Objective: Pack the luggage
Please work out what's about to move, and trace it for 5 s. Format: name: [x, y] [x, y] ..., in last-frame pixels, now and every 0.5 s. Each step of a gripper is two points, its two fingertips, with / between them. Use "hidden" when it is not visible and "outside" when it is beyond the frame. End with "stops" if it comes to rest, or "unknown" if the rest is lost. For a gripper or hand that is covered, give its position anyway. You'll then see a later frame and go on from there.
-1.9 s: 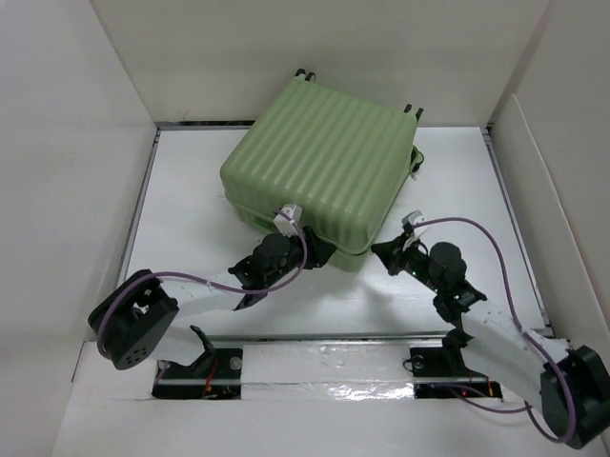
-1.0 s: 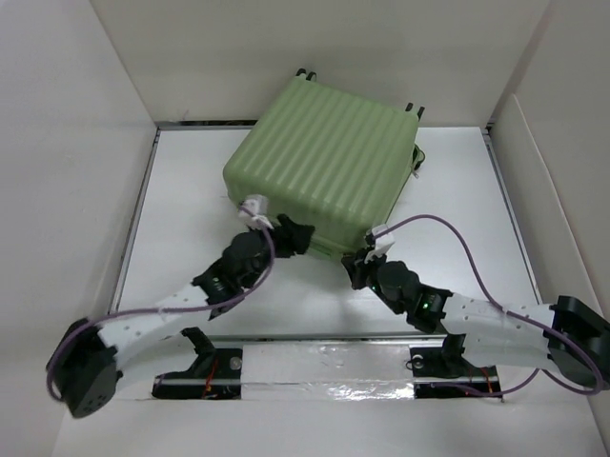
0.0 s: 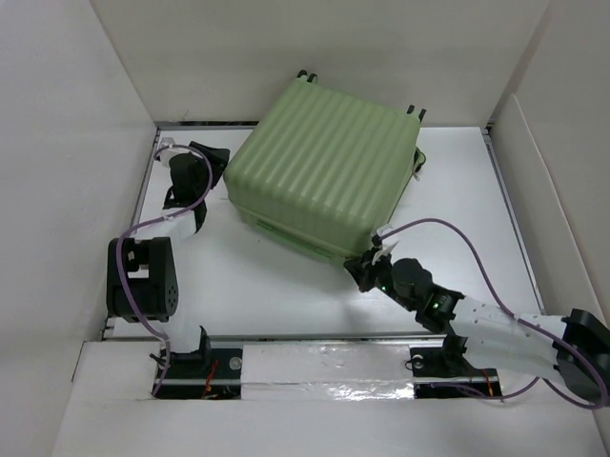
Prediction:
green ribbed suitcase: [323, 170] [357, 181] [372, 187] [406, 191] [422, 198] [421, 205] [420, 209] [418, 211] [412, 210] [417, 186] [419, 176]
robot's left gripper: [221, 166]/[229, 152] [274, 186]/[284, 178] [281, 205]/[292, 199] [325, 192]/[336, 185] [337, 195]/[349, 185] [307, 138]/[329, 126] [326, 137]/[344, 124] [331, 136]/[334, 123] [280, 147]/[280, 140] [254, 174]/[254, 173] [294, 139]/[306, 127]
robot's right gripper: [342, 263]/[342, 263] [312, 260]/[312, 260] [309, 264]/[309, 264] [351, 271]/[351, 271] [343, 272]/[343, 272] [348, 303]/[348, 303] [348, 304]/[348, 304] [350, 306]/[350, 306] [358, 308]/[358, 308] [380, 246]/[380, 246] [384, 283]/[384, 283]

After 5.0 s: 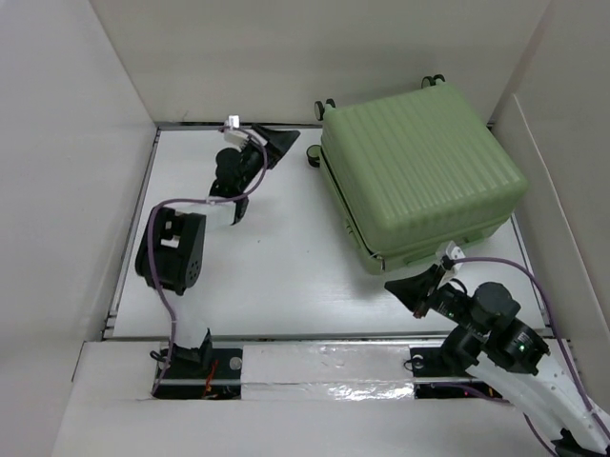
green ribbed suitcase: [419, 176] [419, 176] [419, 176] [419, 176] [419, 176] [419, 176] [419, 176] [416, 180] [400, 192] [393, 197] [394, 196]
robot's left gripper: [287, 144]/[298, 132] [315, 115]/[328, 99] [327, 114]/[339, 96] [327, 100]/[331, 90] [317, 85]/[321, 79] [324, 111]/[335, 100] [326, 109]/[335, 99] [321, 115]/[328, 108] [291, 151]/[297, 143] [279, 160]/[285, 153] [280, 156]/[284, 151]
robot's right gripper: [385, 283]/[385, 283] [366, 290]/[382, 274] [364, 291]/[382, 272] [368, 289]/[385, 271] [368, 286]/[389, 270] [389, 260]/[389, 260] [471, 117]/[506, 128] [470, 104]/[493, 115] [396, 109]/[417, 106] [431, 117]/[450, 115] [479, 232]/[479, 232]

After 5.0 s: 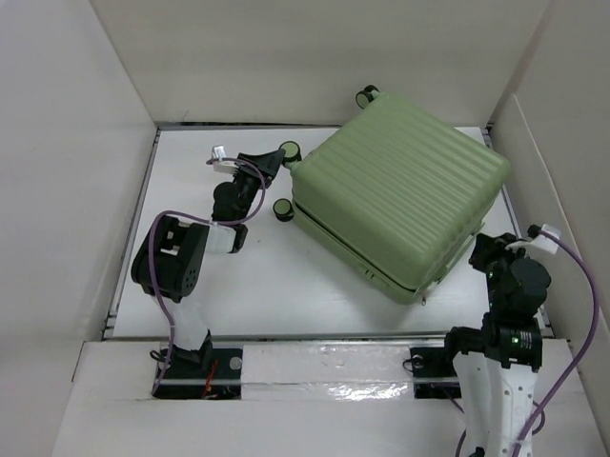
green ribbed suitcase: [394, 196] [392, 192] [365, 170] [344, 165] [343, 165] [343, 165] [343, 165] [343, 165] [343, 163] stops
robot's left gripper: [280, 156]/[284, 151] [281, 158]/[283, 155] [261, 161]/[264, 159] [242, 165]/[246, 162] [263, 131]/[265, 130] [338, 239]/[340, 239] [346, 251]/[347, 252] [362, 240]/[364, 240] [374, 236]/[376, 236] [373, 238]/[375, 239] [300, 224]/[313, 223]
robot's right gripper: [480, 233]/[481, 233] [450, 234]/[452, 235] [431, 195]/[432, 195] [414, 182]/[419, 183] [433, 202]/[433, 202] [411, 243]/[424, 241] [405, 240]/[411, 239] [410, 244]/[410, 244] [397, 249]/[397, 249] [369, 245]/[369, 245] [355, 255]/[368, 252]

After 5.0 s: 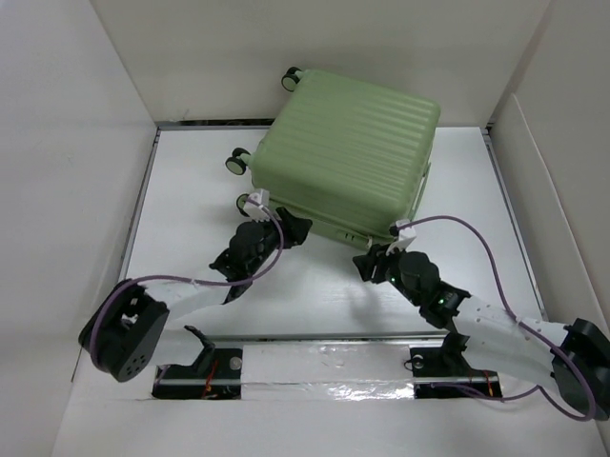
green ribbed suitcase: [342, 159] [342, 159] [342, 159] [342, 159] [343, 158] [350, 162] [360, 167] [370, 172] [388, 172] [416, 170] [431, 173]
robot's left gripper: [295, 221]/[309, 220] [224, 186]/[244, 166] [240, 164]/[257, 143] [247, 152]/[255, 138] [251, 146]/[256, 133] [248, 155]/[255, 143] [253, 175]/[261, 165] [296, 199]/[307, 194] [318, 209]/[331, 207] [376, 207]/[389, 209] [370, 207]/[389, 211]
robot's right gripper: [354, 256]/[367, 252] [354, 254]/[369, 250] [358, 248]/[376, 244] [358, 247]/[377, 243] [358, 246]/[383, 240] [363, 239]/[374, 237] [389, 234]/[389, 234] [358, 249]/[358, 249] [358, 250]/[358, 250] [386, 255]/[386, 255] [373, 250]/[373, 250]

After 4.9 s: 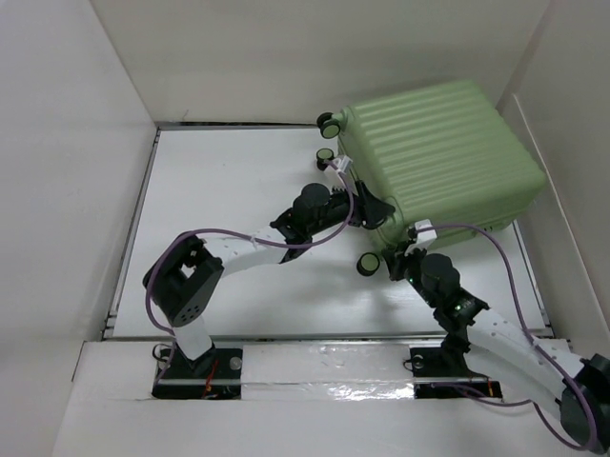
green ribbed suitcase: [434, 169] [425, 184] [425, 184] [425, 184] [425, 184] [424, 182] [423, 179] [424, 179] [426, 182] [428, 182] [406, 180]
robot's left gripper: [381, 207]/[394, 209] [294, 183]/[314, 175] [301, 144]/[321, 137] [310, 141]/[327, 135] [320, 132]/[331, 127] [315, 137]/[326, 133] [305, 197]/[306, 197] [301, 163]/[322, 166] [307, 138]/[332, 147] [323, 140]/[334, 147] [299, 148]/[313, 152]
robot's right gripper: [379, 251]/[379, 251] [363, 265]/[363, 265] [364, 268]/[364, 268] [362, 267]/[362, 267] [363, 268]/[363, 268] [365, 269]/[365, 269] [375, 254]/[375, 254] [400, 264]/[400, 264] [401, 270]/[401, 270] [401, 268]/[401, 268] [394, 268]/[394, 268]

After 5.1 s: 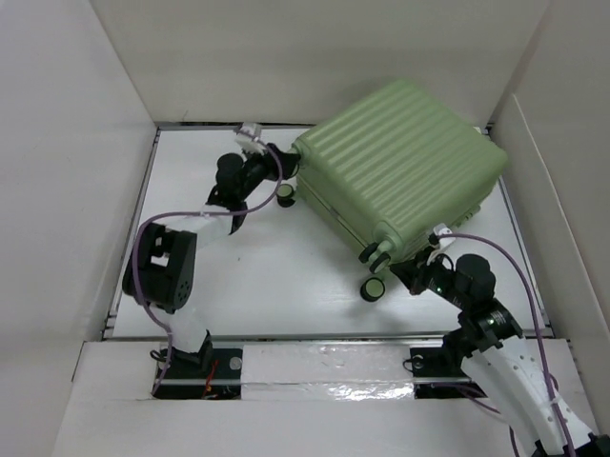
green ribbed suitcase: [396, 180] [333, 168] [349, 169] [359, 169] [369, 169] [377, 169] [381, 176] stops
robot's left gripper: [283, 154]/[297, 156] [249, 196]/[262, 194] [265, 195]/[276, 193] [291, 198]/[301, 195] [327, 222]/[335, 219] [325, 220]/[334, 216] [340, 242]/[347, 240] [343, 245]/[348, 242] [343, 244]/[347, 241] [338, 244]/[343, 239] [338, 245]/[341, 239]
robot's right gripper: [390, 265]/[390, 265] [381, 239]/[381, 239] [369, 253]/[369, 253] [341, 230]/[341, 230] [305, 233]/[305, 233] [295, 233]/[295, 233] [307, 281]/[322, 264] [344, 265]/[364, 249] [324, 258]/[347, 239] [315, 251]/[337, 231] [306, 247]/[325, 230]

